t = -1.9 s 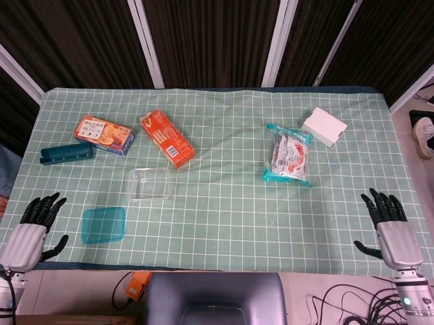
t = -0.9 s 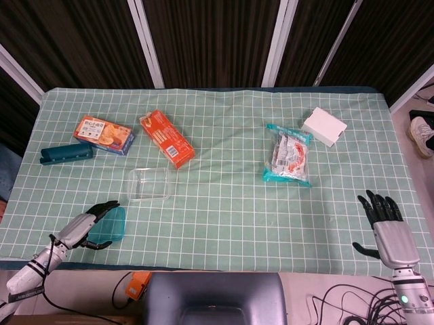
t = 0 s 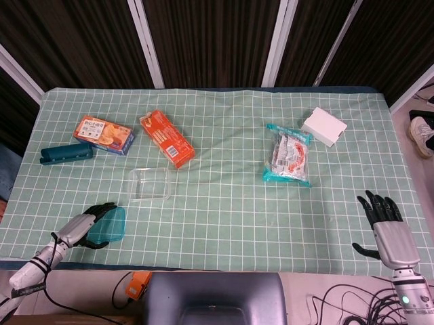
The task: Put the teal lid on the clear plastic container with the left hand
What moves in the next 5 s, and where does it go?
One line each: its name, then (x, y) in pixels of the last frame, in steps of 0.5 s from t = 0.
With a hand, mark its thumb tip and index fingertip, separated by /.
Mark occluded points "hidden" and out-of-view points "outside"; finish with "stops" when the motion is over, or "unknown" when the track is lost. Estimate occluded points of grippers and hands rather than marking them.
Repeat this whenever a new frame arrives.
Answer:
teal plastic lid: (104, 225) (102, 223) (101, 222) (100, 222) (101, 212) (115, 193) (136, 182) (143, 182) (144, 183) (145, 184) (148, 184)
left robot hand: (108, 242)/(117, 206) (108, 242)/(116, 205) (107, 240)/(113, 202) (106, 240)/(114, 208) (107, 232)/(115, 200) (120, 212)/(128, 180) (141, 200)/(148, 169) (148, 200)/(154, 170) (149, 201)/(155, 172) (151, 201)/(157, 173) (153, 201)/(161, 173)

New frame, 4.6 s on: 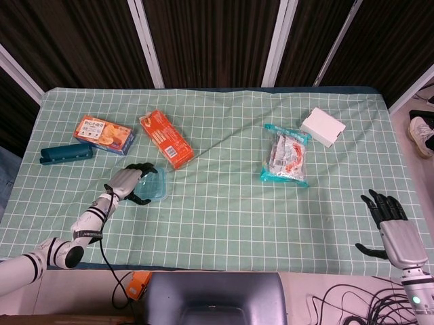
left robot hand: (151, 200)/(157, 172) (153, 201)/(161, 173) (153, 200)/(161, 173) (153, 201)/(160, 173) (152, 202)/(160, 171) (152, 202)/(160, 167) (147, 205)/(157, 168) (139, 212)/(150, 174) (129, 223)/(140, 185) stops

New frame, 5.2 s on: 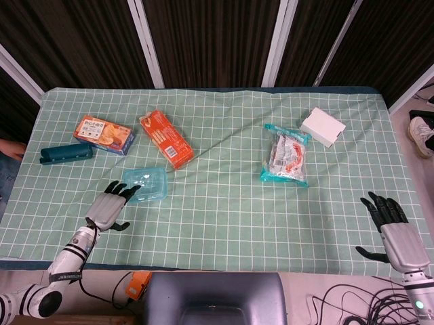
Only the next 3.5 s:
left robot hand: (130, 223)/(140, 186) (131, 209)/(139, 172) (131, 201)/(138, 168) (131, 201)/(138, 169) (131, 200)/(140, 171) (130, 197)/(140, 171) (130, 198)/(140, 173) (137, 194)/(148, 162)

